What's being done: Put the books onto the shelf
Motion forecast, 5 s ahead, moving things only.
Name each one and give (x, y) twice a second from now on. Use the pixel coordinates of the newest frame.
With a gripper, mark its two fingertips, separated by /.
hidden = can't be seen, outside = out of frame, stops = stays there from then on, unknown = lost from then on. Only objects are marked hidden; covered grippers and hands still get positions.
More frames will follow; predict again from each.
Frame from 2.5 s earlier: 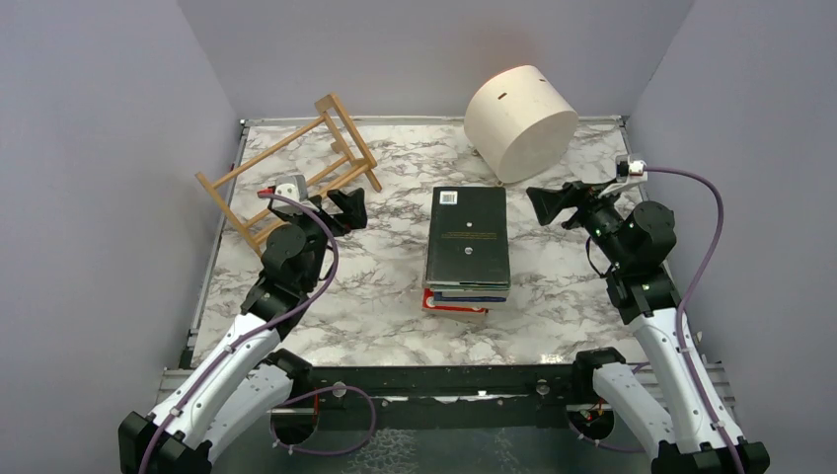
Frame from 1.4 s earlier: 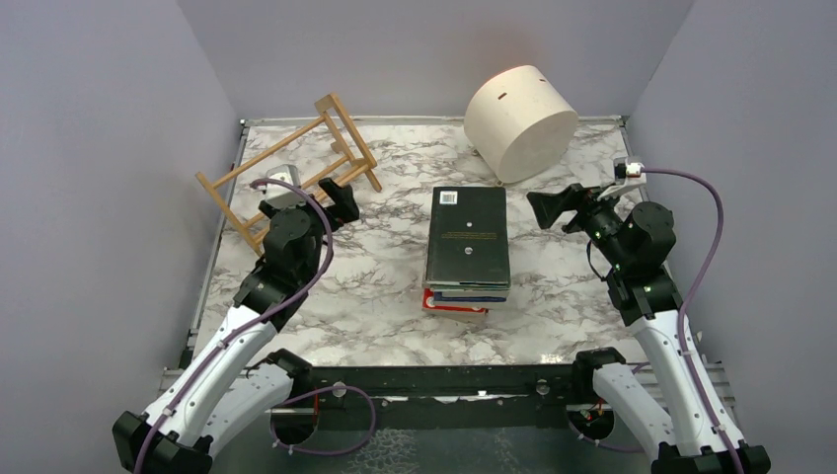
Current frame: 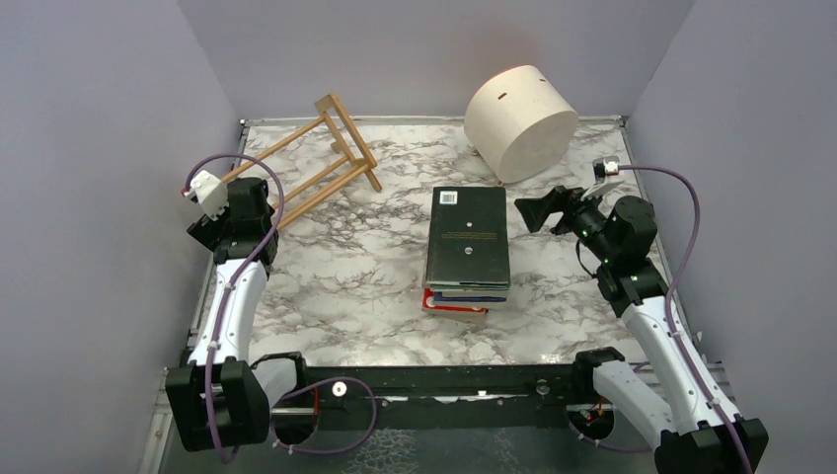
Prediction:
wooden book rack: (294, 177) (294, 177) (288, 171) (301, 165) (331, 160) (357, 154) (370, 147) (378, 145) stops
robot's left gripper: (217, 238)/(245, 209) (228, 234)/(249, 212) (239, 221)/(242, 218) (243, 213)/(246, 210) (274, 189)/(278, 188) (288, 171)/(292, 170) (298, 159)/(302, 159) (305, 151)/(308, 151) (308, 143)/(311, 143) (296, 143)/(317, 144) (282, 155)/(310, 154)

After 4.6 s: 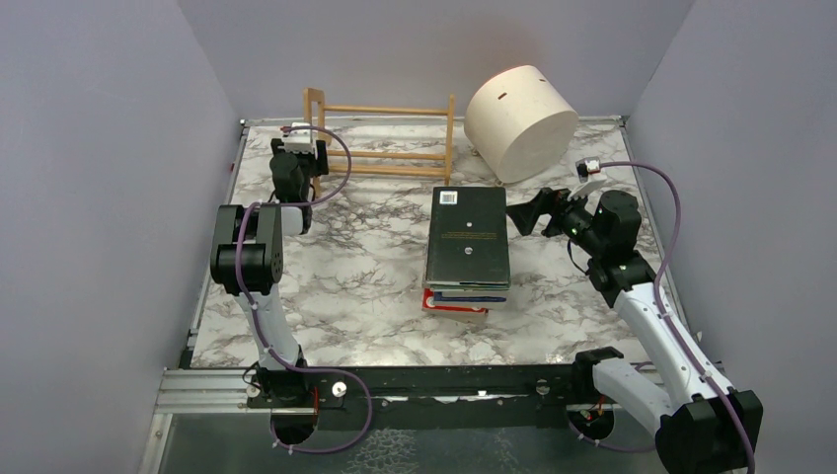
robot's left gripper: (292, 146)/(317, 147) (279, 157)/(309, 155) (266, 159)/(305, 152) (262, 147)/(302, 140) (263, 135)/(302, 129) (262, 134)/(302, 128) (254, 128)/(296, 120) (298, 133)/(339, 122) (345, 194)/(383, 186) (359, 205)/(398, 200) (371, 203)/(407, 199)
robot's right gripper: (508, 207)/(539, 202) (507, 207)/(538, 202) (508, 207)/(538, 202) (508, 208)/(539, 202) (508, 207)/(539, 201) (507, 207)/(538, 201) (509, 206)/(540, 200) (517, 207)/(550, 202) (521, 231)/(555, 235) stops

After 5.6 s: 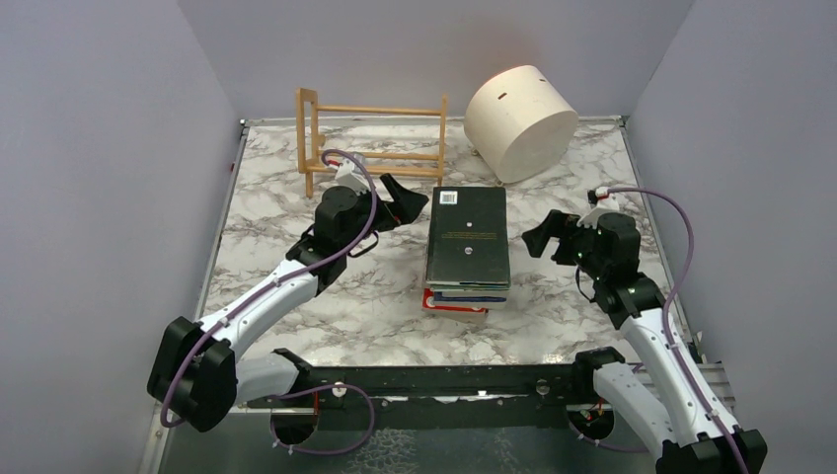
robot's left gripper: (399, 203)/(426, 197) (420, 224)/(441, 216) (429, 233)/(448, 226) (414, 228)/(439, 220) (402, 218)/(430, 210) (393, 228)/(419, 217) (395, 218)/(418, 209) (400, 221)/(423, 213) (407, 227)/(430, 219) stops
robot's right gripper: (525, 233)/(560, 238) (529, 233)/(564, 236) (527, 230)/(561, 232) (520, 244)/(554, 250) (509, 267)/(539, 277) (507, 270)/(537, 281) (520, 231)/(551, 239) (520, 233)/(551, 237) (517, 234)/(547, 236) (513, 236)/(541, 237) (508, 238)/(535, 238)

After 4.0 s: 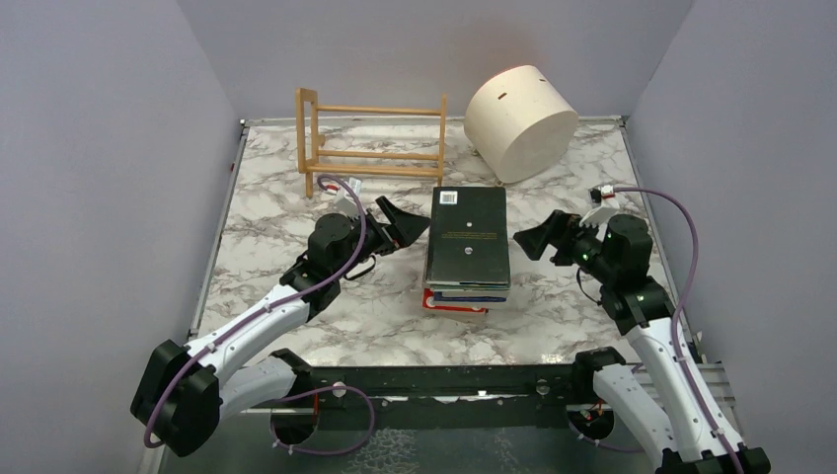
black book with barcode: (468, 234) (468, 234) (466, 234) (458, 234) (455, 234) (455, 234) (455, 234) (455, 234) (455, 234) (455, 233) (446, 228)
robot's left gripper: (407, 227)/(430, 220) (410, 229)/(433, 222) (411, 231)/(434, 224) (413, 232)/(436, 225) (415, 232)/(437, 226) (416, 238)/(438, 233) (416, 249)/(436, 244) (426, 258)/(442, 253) (434, 259)/(442, 256) (434, 258)/(439, 256) (422, 246)/(426, 245)
robot's right gripper: (517, 234)/(546, 236) (513, 236)/(541, 237) (508, 238)/(535, 238) (496, 239)/(522, 237) (490, 238)/(518, 236) (499, 233)/(529, 231) stops

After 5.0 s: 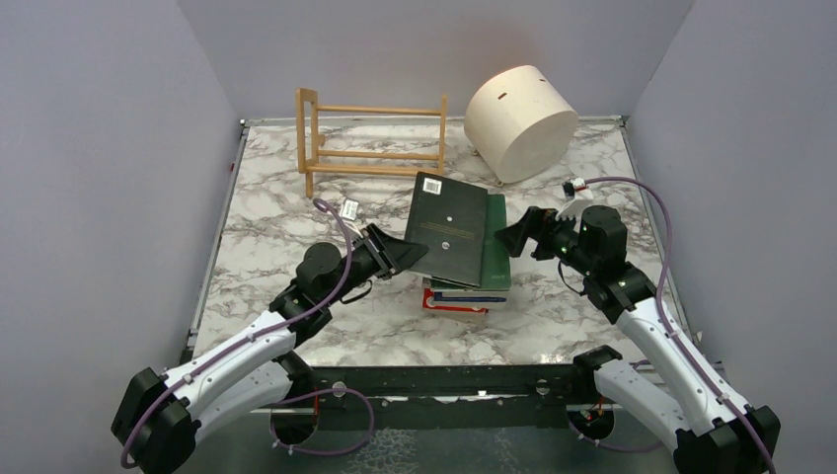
black book with barcode: (446, 228) (432, 219) (419, 210) (430, 216) (448, 224) (455, 227) (458, 237) (457, 237) (456, 237) (454, 231) (451, 227)
robot's left gripper: (421, 246)/(426, 244) (400, 230)/(405, 229) (384, 217)/(389, 217) (399, 211)/(404, 211) (410, 225)/(413, 224) (419, 228)/(421, 228) (420, 254)/(432, 253) (421, 257)/(435, 258) (428, 251)/(440, 253) (432, 248)/(442, 249) (429, 241)/(434, 242)

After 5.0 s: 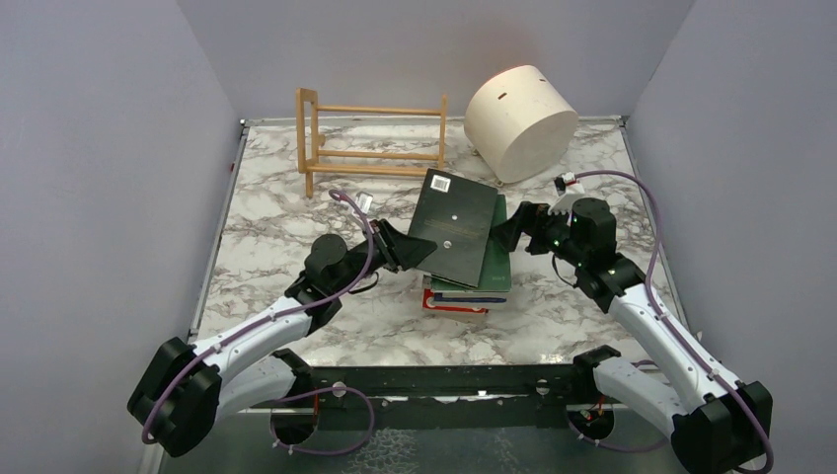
black book with barcode: (451, 227) (438, 215) (428, 205) (435, 217) (442, 229) (444, 236) (445, 243) (440, 244) (437, 243) (434, 239) (427, 211)
robot's left gripper: (429, 241)/(435, 242) (405, 225)/(410, 226) (401, 215)/(406, 216) (407, 220)/(411, 220) (414, 240)/(417, 239) (416, 252)/(423, 252) (415, 252)/(423, 253) (410, 255)/(416, 256) (417, 261)/(417, 260) (416, 262)/(415, 261) (401, 216)/(401, 216)

